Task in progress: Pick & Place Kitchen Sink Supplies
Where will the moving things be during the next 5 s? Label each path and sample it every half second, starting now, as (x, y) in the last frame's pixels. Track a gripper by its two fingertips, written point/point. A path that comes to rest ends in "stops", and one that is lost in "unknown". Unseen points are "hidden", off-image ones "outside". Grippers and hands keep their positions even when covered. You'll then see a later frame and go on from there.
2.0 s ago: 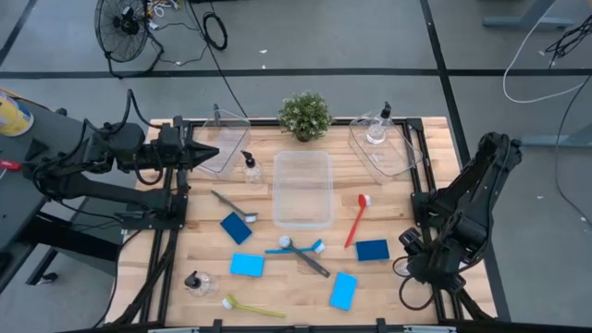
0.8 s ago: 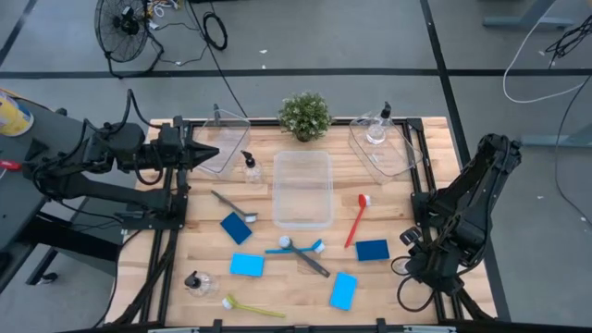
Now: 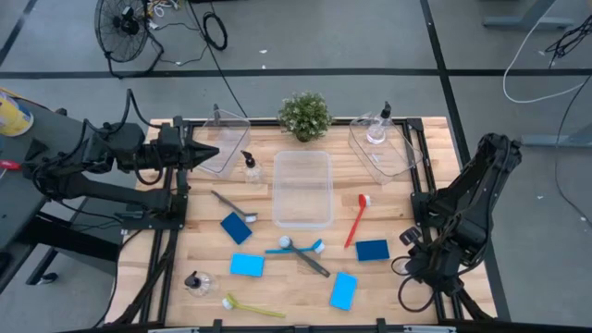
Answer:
clear soap dispenser with black pump: (406, 265) (398, 250) (391, 229) (385, 194) (381, 164) (379, 142) (376, 127) stops
robot's right gripper: (421, 275)/(414, 267) (417, 258)/(412, 249) (404, 230)/(401, 220) (387, 199)/(389, 190) (382, 169)/(387, 162) (381, 134)/(387, 129) (375, 121)/(382, 117) (368, 119)/(374, 114) stops

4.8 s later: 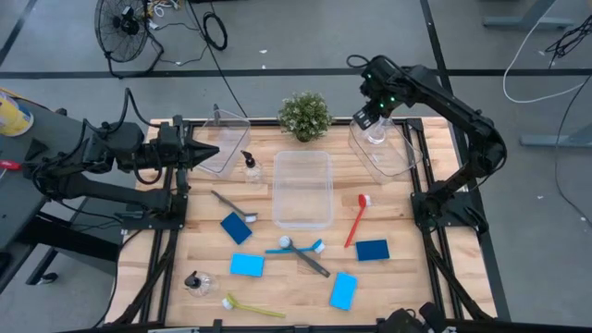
robot's right gripper: (367, 117)/(373, 113) (367, 117)/(373, 113) (366, 117)/(373, 112) (366, 116)/(373, 110) (365, 118)/(371, 111) (362, 140)/(366, 131) (371, 176)/(370, 164) (386, 200)/(382, 188) (386, 208)/(381, 196) (378, 216)/(373, 206) (369, 220)/(361, 207)

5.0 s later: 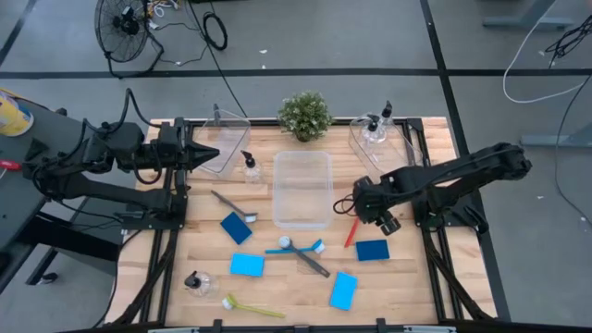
red dish brush: (358, 219) (358, 219) (358, 219) (358, 219) (355, 218) (352, 215) (354, 219) (355, 223) (352, 217) (340, 182) (321, 168)
robot's right gripper: (369, 220)/(361, 207) (365, 220)/(357, 209) (365, 219)/(356, 208) (362, 214)/(356, 207) (362, 212)/(359, 210) (356, 209)/(355, 208) (358, 211)/(357, 211) (367, 220)/(366, 219) (361, 208)/(360, 207) (349, 171)/(348, 170) (327, 159)/(326, 159)

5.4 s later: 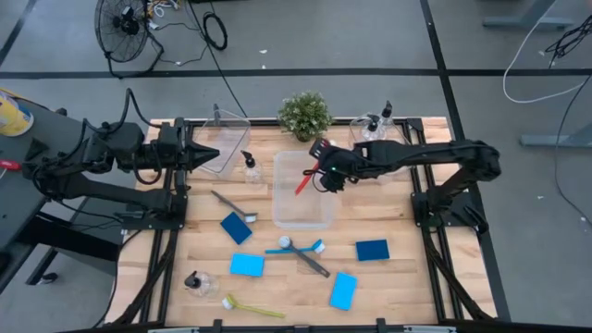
red dish brush: (314, 166) (314, 159) (313, 156) (313, 157) (313, 180) (298, 192) (287, 201) stops
robot's right gripper: (323, 158)/(322, 157) (325, 152)/(324, 151) (321, 150)/(321, 149) (322, 151)/(320, 149) (326, 157)/(322, 152) (327, 159)/(322, 151) (330, 167)/(328, 156) (336, 185)/(335, 173) (348, 224)/(344, 212) (359, 245)/(354, 233) (361, 255)/(357, 243)

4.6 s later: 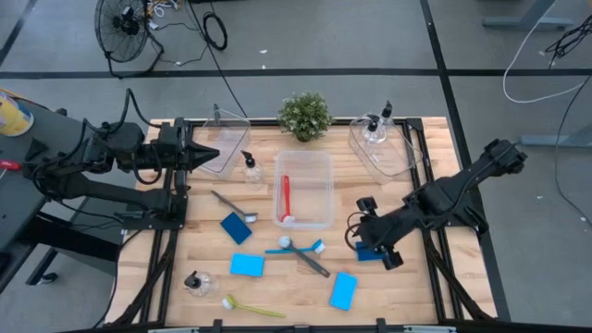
blue sponge with dark scouring pad: (372, 250) (372, 250) (372, 250) (372, 250) (372, 250) (372, 250) (372, 251) (372, 252) (370, 255) (368, 252) (360, 235)
robot's left gripper: (221, 152)/(221, 154) (222, 161)/(221, 162) (232, 166)/(232, 167) (239, 168)/(239, 170) stops
robot's right gripper: (359, 249)/(354, 237) (361, 255)/(357, 243) (370, 253)/(365, 240) (376, 257)/(371, 241) (372, 256)/(368, 241) (366, 252)/(363, 237) (365, 252)/(363, 242) (364, 247)/(364, 246) (361, 249)/(361, 249) (361, 247)/(361, 247) (355, 232)/(355, 232)

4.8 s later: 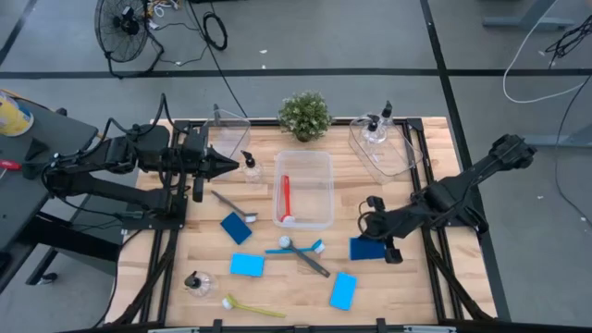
blue sponge with dark scouring pad: (367, 248) (350, 216) (333, 185) (323, 155) (322, 128) (324, 121) (326, 114) (327, 106) (323, 108) (314, 112) (313, 113)
robot's left gripper: (240, 165)/(240, 166) (241, 159)/(241, 160) (241, 159)/(241, 160) (241, 151)/(241, 152) (244, 140)/(244, 142) (265, 127)/(265, 128) (276, 118)/(277, 126) (294, 117)/(299, 133) (307, 118)/(313, 135) (302, 109)/(310, 124) (302, 108)/(310, 121)
robot's right gripper: (360, 240)/(360, 240) (347, 214)/(347, 214) (330, 177)/(330, 177) (326, 143)/(326, 143) (330, 116)/(330, 116) (337, 99)/(337, 99) (338, 99)/(338, 99) (339, 94)/(339, 94) (332, 97)/(332, 97) (322, 102)/(322, 102) (322, 104)/(322, 104)

